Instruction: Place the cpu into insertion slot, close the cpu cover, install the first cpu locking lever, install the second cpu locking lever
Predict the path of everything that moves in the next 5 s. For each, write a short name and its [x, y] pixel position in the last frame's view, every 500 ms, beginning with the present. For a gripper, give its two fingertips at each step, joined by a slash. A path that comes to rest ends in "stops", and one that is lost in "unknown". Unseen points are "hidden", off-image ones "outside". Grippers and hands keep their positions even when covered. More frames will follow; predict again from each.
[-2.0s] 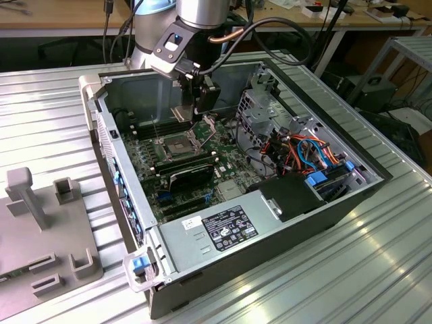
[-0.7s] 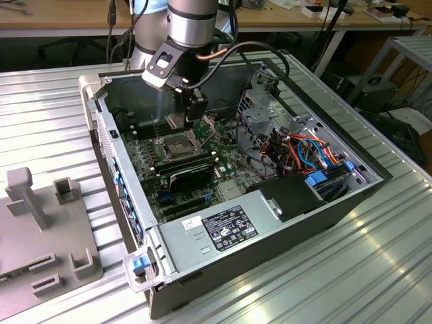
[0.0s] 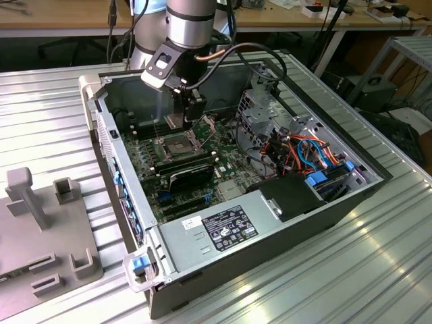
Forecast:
square silver CPU chip: [176, 121] [177, 122] [177, 124] [178, 127] [177, 130] [177, 132] [176, 134] [176, 136] [177, 137] stops
gripper: [187, 126]/[179, 113] [187, 126]/[179, 113] [188, 128]/[180, 115] [187, 132]/[179, 119] [187, 135]/[179, 122] [186, 137]/[179, 124] [186, 139]/[179, 126] [186, 139]/[179, 126] [186, 141]/[178, 128] [185, 143]/[178, 130] [186, 145]/[178, 132]

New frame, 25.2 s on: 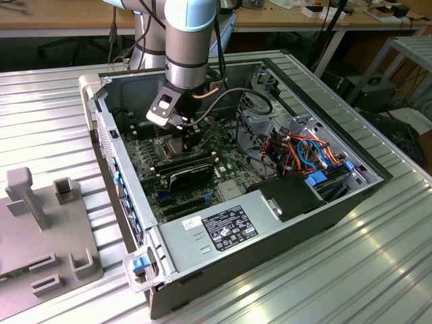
gripper: [187, 151]/[178, 138] [187, 151]/[178, 138] [188, 151]/[178, 137] [188, 150]/[178, 135] [188, 147]/[178, 132] [187, 143]/[179, 131] [184, 140]/[181, 135] [182, 137]/[182, 137] stops

